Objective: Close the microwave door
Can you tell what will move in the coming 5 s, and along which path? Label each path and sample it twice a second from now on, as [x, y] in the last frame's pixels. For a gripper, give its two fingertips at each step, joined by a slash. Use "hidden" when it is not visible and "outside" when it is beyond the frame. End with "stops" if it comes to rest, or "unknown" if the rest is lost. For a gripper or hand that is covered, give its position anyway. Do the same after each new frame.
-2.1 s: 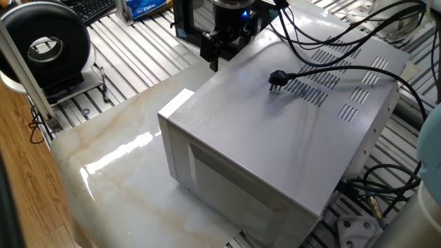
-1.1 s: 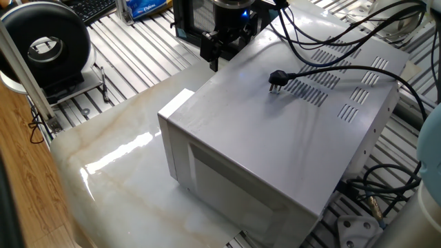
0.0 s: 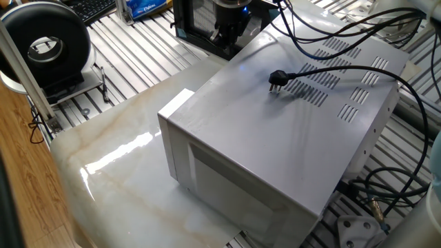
gripper: [228, 52]/[228, 52] [228, 52]/[228, 52] [229, 52]/[229, 52] [228, 53]/[229, 53] [228, 54]/[228, 54] [229, 53]/[229, 53] [230, 53]/[230, 53] [228, 57]/[228, 57] [224, 62]/[224, 61] [222, 61]/[222, 61] [221, 52]/[222, 52]

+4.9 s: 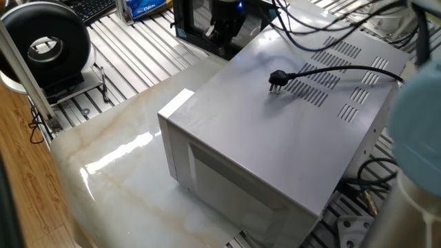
gripper: [222, 53]/[222, 53] [216, 51]/[216, 51] [213, 48]/[214, 48] [209, 44]/[209, 44] [207, 42]/[207, 42] [213, 38]/[213, 38] [225, 18]/[225, 18] outside outside outside outside

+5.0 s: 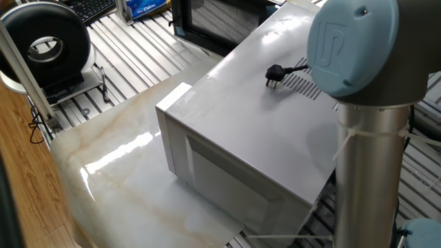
microwave door: [224, 23] [224, 23] [224, 23] [223, 24] [221, 25] [214, 33] [209, 40] [211, 55] [215, 62] [219, 67] [219, 67]
gripper: outside outside outside outside outside outside [230, 0]/[230, 0] [225, 5]/[225, 5] [217, 13]/[217, 13] [208, 28]/[208, 28] [208, 35]/[208, 35]

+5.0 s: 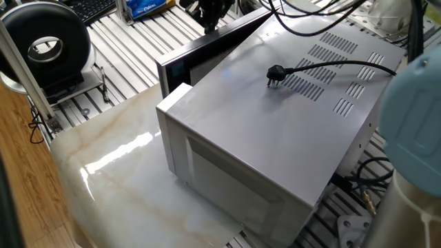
microwave door: [219, 67] [220, 68] [227, 74] stops
gripper: [208, 35]/[208, 35] [211, 42]/[211, 42] [214, 51]/[214, 51] [216, 55]/[217, 55] [216, 54]/[217, 54] [217, 51]/[217, 51] [217, 50]/[217, 50] [215, 50]/[215, 49] [212, 50]/[212, 50] [211, 51]/[211, 51] [211, 54]/[212, 54]

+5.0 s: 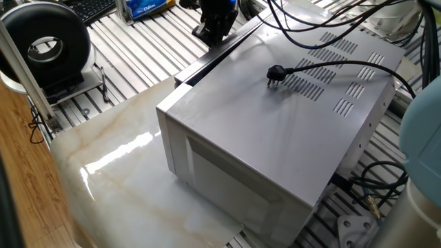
gripper: [212, 54]/[212, 54] [215, 55]/[215, 55] [217, 56]/[217, 56] [220, 55]/[220, 55] [224, 57]/[224, 57] [227, 59]/[227, 59] [229, 59]/[229, 58] [225, 46]/[225, 46] [234, 34]/[234, 34] [243, 27]/[243, 26] [241, 24]/[241, 23]

